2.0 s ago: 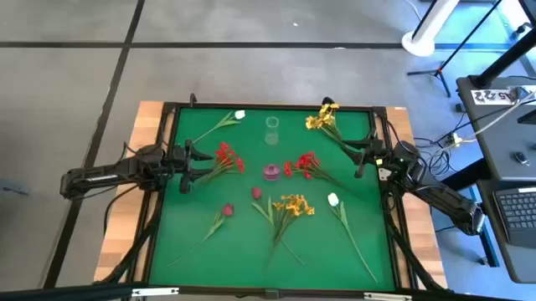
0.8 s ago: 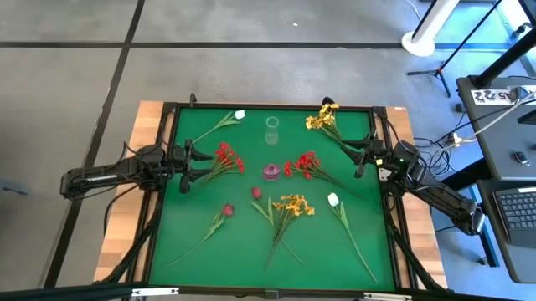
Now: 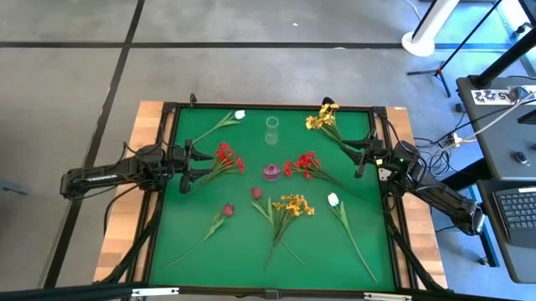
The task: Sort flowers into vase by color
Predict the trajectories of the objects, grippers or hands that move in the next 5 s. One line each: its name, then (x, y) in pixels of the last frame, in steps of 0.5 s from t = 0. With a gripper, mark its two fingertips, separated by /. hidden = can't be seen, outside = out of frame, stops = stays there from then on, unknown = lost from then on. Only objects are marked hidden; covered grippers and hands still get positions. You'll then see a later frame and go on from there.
robot's right gripper: (341, 148)/(343, 143) (341, 148)/(343, 143) (341, 148)/(343, 143) (341, 148)/(343, 142) (348, 136)/(351, 131) (357, 126)/(360, 121) (350, 131)/(352, 127) (337, 134)/(338, 131) (338, 155)/(341, 152) (329, 167)/(332, 164) (327, 180)/(328, 176)

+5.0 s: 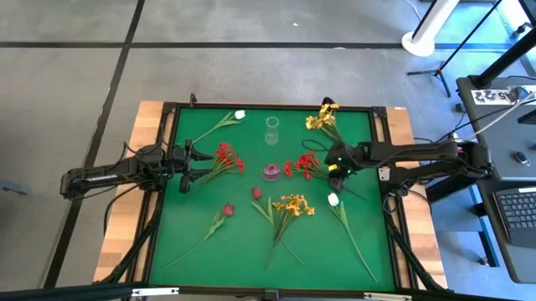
red flower bunch: (311, 169) (311, 166) (311, 161) (311, 161) (311, 161) (311, 145) (317, 127) (293, 132) (278, 137) (285, 144) (296, 151)
robot's right gripper: (327, 180)/(328, 176) (323, 182)/(326, 174) (322, 178)/(327, 165) (325, 172)/(331, 161) (326, 172)/(328, 169) (321, 155)/(321, 155) (310, 137)/(310, 137) (282, 142)/(282, 142) (273, 148)/(273, 147) (272, 155)/(272, 147) (279, 159)/(280, 144)

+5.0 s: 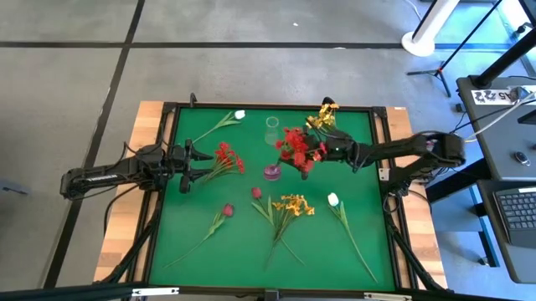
robot's right gripper: (279, 159)/(280, 144) (291, 152)/(294, 137) (299, 150)/(302, 135) (285, 159)/(286, 145) (291, 152)/(294, 137) (295, 146)/(297, 130) (292, 146)/(295, 131) (289, 145)/(295, 123) (293, 142)/(298, 119) (287, 140)/(292, 116) (283, 137)/(289, 113)

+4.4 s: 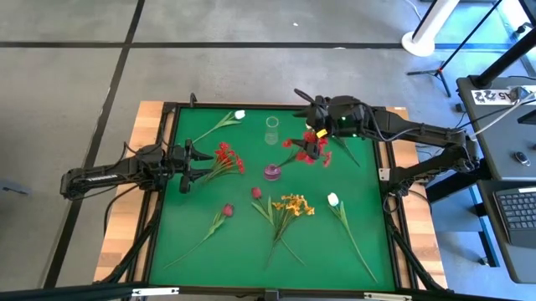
robot's right gripper: (289, 140)/(293, 116) (282, 140)/(287, 116) (286, 130)/(291, 105) (288, 122)/(295, 96) (324, 120)/(338, 99) (348, 128)/(366, 110) (344, 153)/(359, 140) (336, 151)/(352, 141) (340, 149)/(352, 140) (331, 156)/(338, 145) (331, 153)/(336, 142)

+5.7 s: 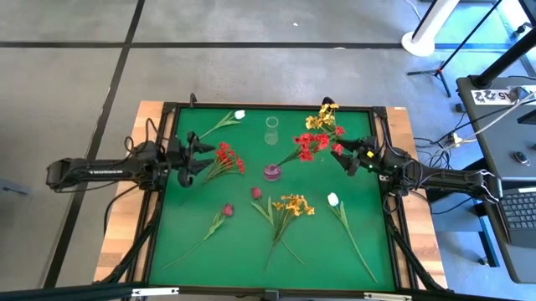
red flower bunch: (312, 145) (312, 145) (312, 145) (312, 145) (312, 145) (312, 144) (310, 140) (305, 139) (298, 142) (292, 145) (295, 146)
robot's left gripper: (216, 148)/(214, 160) (225, 150)/(224, 162) (259, 146)/(260, 157) (284, 155)/(285, 166) (283, 154)/(285, 165) (287, 152)/(288, 161) (291, 154)/(292, 160) (291, 157)/(291, 157) (289, 159)/(289, 159) (281, 160)/(281, 164) (276, 157)/(278, 165)

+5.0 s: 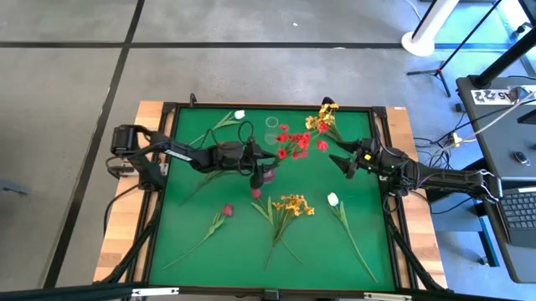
yellow flower bunch: (327, 125) (327, 125) (327, 125) (327, 125) (327, 125) (326, 125) (323, 124) (317, 102) (307, 85) (295, 80) (285, 75)
robot's left gripper: (276, 157)/(278, 165) (253, 145)/(256, 155) (239, 154)/(243, 163) (242, 153)/(244, 161) (241, 142)/(242, 147) (242, 146)/(243, 151) (240, 144)/(241, 148) (240, 143)/(241, 148) stops
robot's right gripper: (330, 155)/(337, 143) (331, 160)/(334, 145) (334, 156)/(346, 144) (339, 146)/(357, 138) (333, 139)/(349, 130) (331, 148)/(345, 138) (332, 143)/(336, 140) (323, 121)/(324, 121) (314, 93)/(315, 92) (295, 91)/(295, 91) (278, 94)/(278, 94)

